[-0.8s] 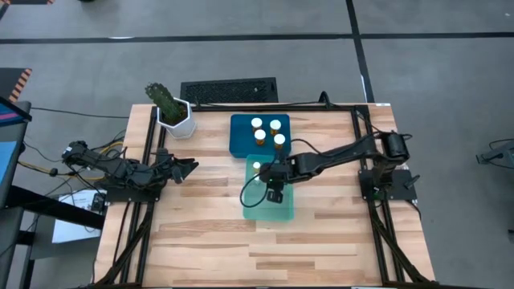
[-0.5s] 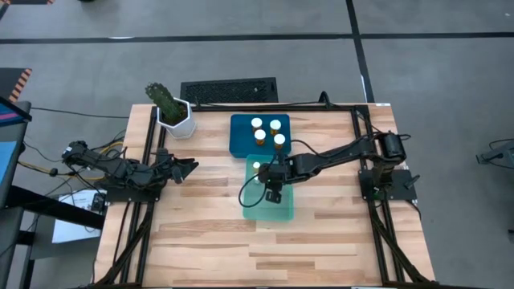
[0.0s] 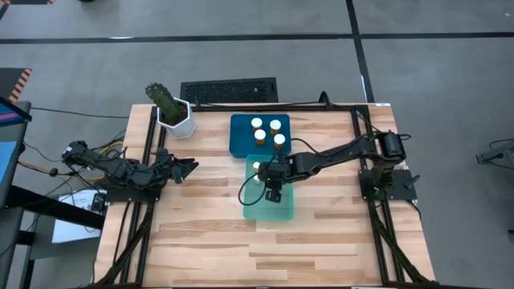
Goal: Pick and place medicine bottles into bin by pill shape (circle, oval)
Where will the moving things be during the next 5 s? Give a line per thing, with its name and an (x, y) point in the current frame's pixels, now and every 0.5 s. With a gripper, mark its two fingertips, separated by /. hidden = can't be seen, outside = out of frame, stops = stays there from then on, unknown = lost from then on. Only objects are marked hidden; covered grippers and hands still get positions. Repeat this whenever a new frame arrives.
robot's left gripper: (195, 160)/(198, 163) (195, 160)/(198, 163) (196, 159)/(198, 162) (191, 152)/(191, 158) (184, 148)/(183, 154) (183, 149)/(184, 155) (184, 151)/(182, 158) (193, 164)/(193, 174) (199, 167)/(198, 179) (197, 157)/(199, 167) (197, 157)/(199, 167)
robot's right gripper: (266, 182)/(268, 176) (266, 183)/(268, 173) (272, 171)/(274, 160) (318, 146)/(323, 135) (323, 157)/(326, 149) (323, 160)/(326, 154) (322, 170)/(322, 164) stops

